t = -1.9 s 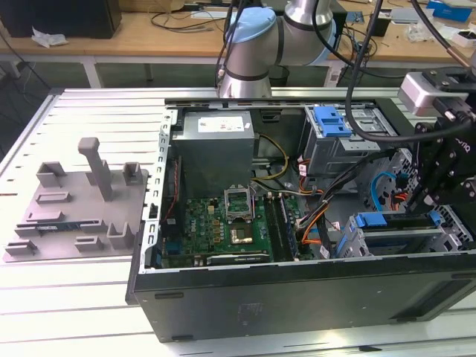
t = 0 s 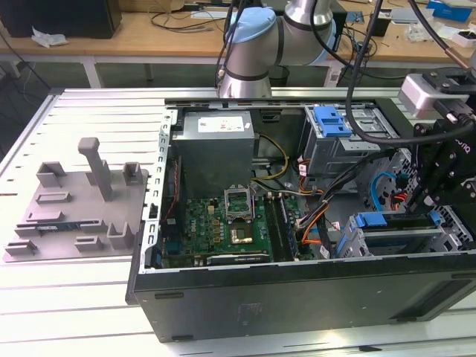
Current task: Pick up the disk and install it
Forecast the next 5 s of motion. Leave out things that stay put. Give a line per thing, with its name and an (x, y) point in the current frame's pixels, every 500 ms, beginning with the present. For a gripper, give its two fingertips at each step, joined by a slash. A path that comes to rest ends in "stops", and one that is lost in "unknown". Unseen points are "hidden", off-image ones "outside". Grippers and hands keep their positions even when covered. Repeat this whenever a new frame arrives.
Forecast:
gripper: (415, 204)/(417, 208) (415, 204)/(417, 208) (414, 205)/(416, 209) (414, 205)/(416, 209) (413, 206)/(416, 210) (413, 206)/(416, 210) (413, 207)/(415, 211) (412, 208)/(414, 212) (412, 209)/(414, 213) (411, 206)/(415, 213) (410, 195)/(424, 218)

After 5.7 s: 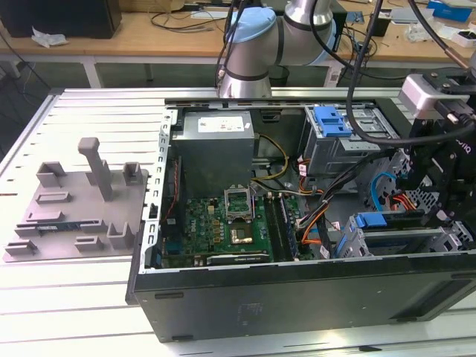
gripper: (408, 189)/(429, 221) (409, 188)/(429, 221) (409, 189)/(430, 221) (409, 189)/(430, 221) (409, 189)/(430, 221) (413, 181)/(435, 213) (417, 173)/(439, 205) (414, 167)/(436, 197) (412, 169)/(429, 191) (407, 170)/(425, 192) (401, 166)/(419, 186)

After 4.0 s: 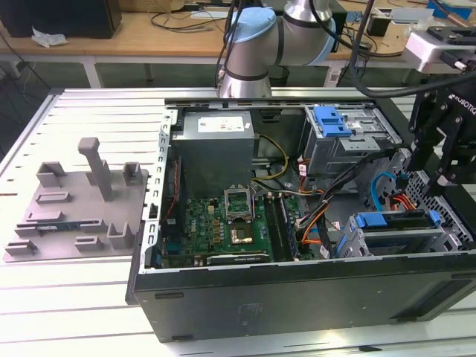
gripper: (412, 169)/(429, 191) (407, 170)/(425, 192) (401, 166)/(419, 186) (400, 167)/(418, 187) (404, 176)/(413, 186) (403, 177)/(412, 187) (400, 176)/(409, 185) (396, 175)/(405, 184) stops

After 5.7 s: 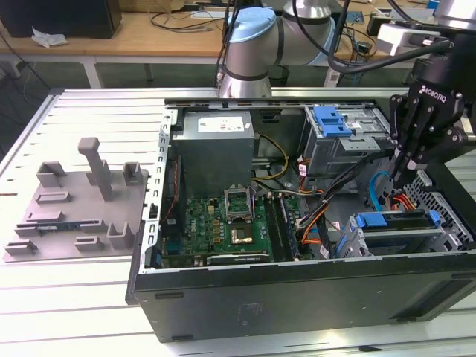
gripper: (398, 176)/(402, 181) (398, 177)/(401, 180) (400, 180)/(402, 183) (402, 185)/(405, 189) (404, 190)/(407, 194) (404, 191)/(406, 195) (404, 194)/(407, 197) (404, 196)/(407, 200) (405, 198)/(407, 202) stops

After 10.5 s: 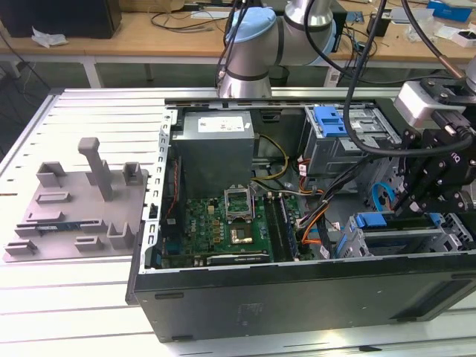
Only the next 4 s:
gripper: (400, 209)/(402, 213) (399, 205)/(404, 215) (398, 198)/(409, 217) (398, 193)/(409, 212) (398, 194)/(411, 212) (395, 193)/(408, 209) (389, 192)/(400, 206) (385, 197)/(385, 197) (381, 196)/(381, 197)

